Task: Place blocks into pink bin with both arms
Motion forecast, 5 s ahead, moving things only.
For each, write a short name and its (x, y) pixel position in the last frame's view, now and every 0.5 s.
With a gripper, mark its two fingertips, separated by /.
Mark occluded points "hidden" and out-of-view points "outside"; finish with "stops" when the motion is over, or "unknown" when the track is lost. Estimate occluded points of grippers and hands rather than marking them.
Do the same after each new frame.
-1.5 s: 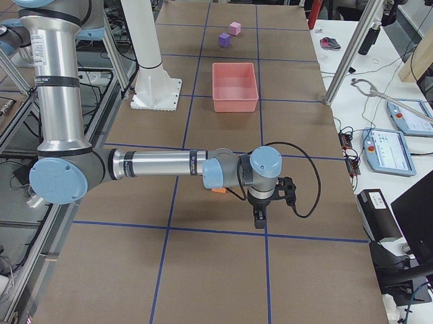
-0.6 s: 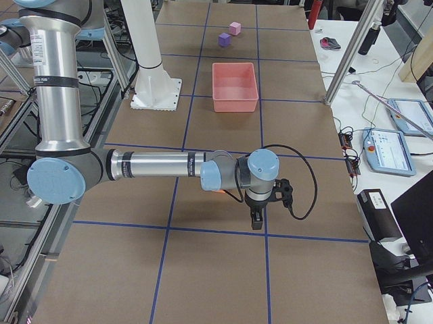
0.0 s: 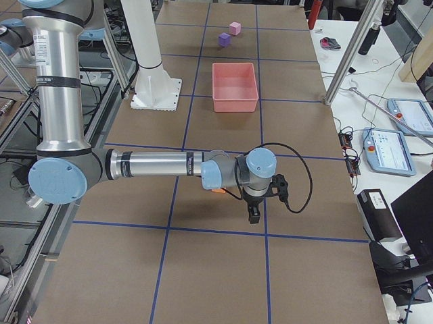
orange block: (219, 183) (219, 183) (219, 183) (219, 183) (219, 183) (221, 180) (223, 174) (226, 166) (241, 138) (235, 115) (230, 93)
robot's left gripper: outside/(239, 0) outside/(239, 5) (241, 2)/(240, 7) (241, 2)/(240, 8) (241, 2)/(240, 8) (241, 2)/(240, 8) (241, 3)/(240, 8) (239, 12)/(237, 17) (240, 16)/(236, 23) (237, 19)/(233, 25) (237, 21)/(232, 27)
robot's right gripper: (247, 196)/(251, 219) (237, 184)/(239, 205) (230, 170)/(228, 189) (225, 168)/(223, 186) (221, 171)/(220, 189) (219, 173)/(218, 190) (219, 174)/(218, 189) (224, 161)/(224, 173) (241, 127)/(239, 138) (240, 99)/(237, 109) (231, 86)/(227, 95)

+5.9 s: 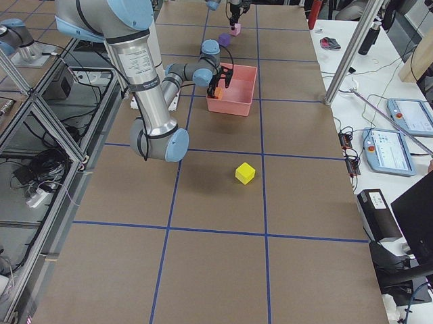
yellow block: (245, 173) (245, 173) (245, 173) (245, 173) (245, 173) (245, 173) (245, 173) (245, 173) (245, 174) (245, 174) (250, 156)
pink block: (235, 29) (236, 30) hidden (242, 34) (237, 51) (231, 70) (231, 73) (231, 76) (230, 82) (228, 88) (228, 89)
robot's left gripper: (235, 25)/(232, 29) (236, 26)/(234, 30) (239, 28)/(237, 31) (242, 27)/(242, 30) (234, 48)/(234, 52) (231, 67)/(231, 73) (230, 72)/(230, 78) (230, 72)/(230, 78) (230, 70)/(230, 78) (230, 68)/(231, 77) (232, 52)/(231, 60)
robot's right gripper: (216, 89)/(213, 97) (222, 82)/(217, 94) (232, 71)/(226, 84) (241, 91)/(237, 105) (251, 119)/(249, 134) (258, 140)/(256, 154) (257, 157)/(252, 171) (252, 162)/(243, 175) (246, 163)/(237, 175) (244, 166)/(236, 177) (244, 165)/(238, 173)

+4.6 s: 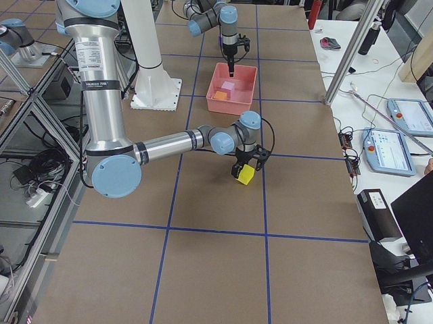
yellow block: (245, 174) (250, 153) (255, 131) (245, 108) (235, 89) (230, 90) (231, 95) (232, 100) (234, 100) (236, 101) (237, 101)
robot's left gripper: (231, 67)/(231, 76) (232, 49)/(230, 56) (233, 33)/(229, 40) (237, 20)/(231, 26) (238, 19)/(232, 25) (236, 22)/(231, 27) (232, 31)/(227, 36) (229, 34)/(224, 39) (229, 34)/(224, 40) (228, 36)/(224, 41) (228, 39)/(224, 42)
robot's right gripper: (244, 166)/(236, 177) (245, 163)/(239, 171) (255, 126)/(249, 134) (249, 93)/(243, 99) (234, 83)/(229, 89) (228, 85)/(224, 91) (227, 88)/(223, 94) (228, 85)/(221, 93) (235, 81)/(228, 92) (246, 92)/(239, 104) (245, 105)/(240, 117)

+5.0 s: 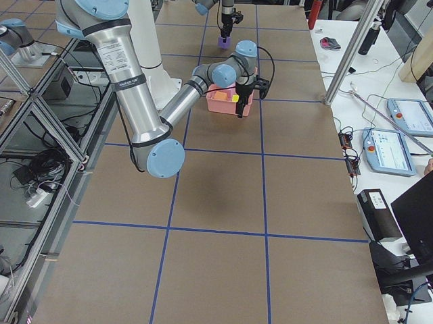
purple block: (224, 43) (231, 45) (231, 54) (231, 63) (230, 71) (231, 75) (232, 79) stops
robot's left gripper: (227, 38)/(224, 42) (235, 41)/(232, 44) (236, 50)/(235, 54) (234, 62)/(233, 66) (233, 68)/(231, 73) (232, 70)/(231, 75) (233, 68)/(231, 75) (235, 53)/(233, 60) (242, 21)/(238, 28) outside/(243, 2) outside
robot's right gripper: (245, 104)/(240, 116) (246, 122)/(243, 136) (246, 134)/(244, 148) (245, 135)/(243, 149) (245, 137)/(243, 151) (245, 137)/(243, 151) (245, 137)/(243, 151) (248, 140)/(247, 155) (254, 159)/(254, 179) (250, 176)/(250, 199) (249, 178)/(249, 201)

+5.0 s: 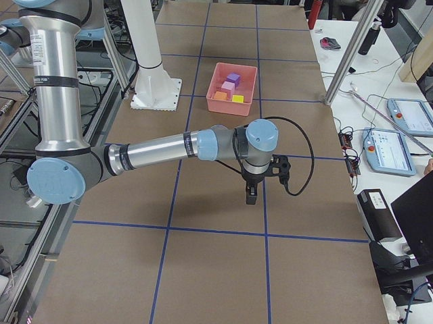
robot's right gripper: (249, 178)/(249, 201) (246, 179)/(246, 201) (243, 182)/(244, 204) (242, 186)/(242, 208) (242, 192)/(241, 214) (242, 194)/(241, 216) stops

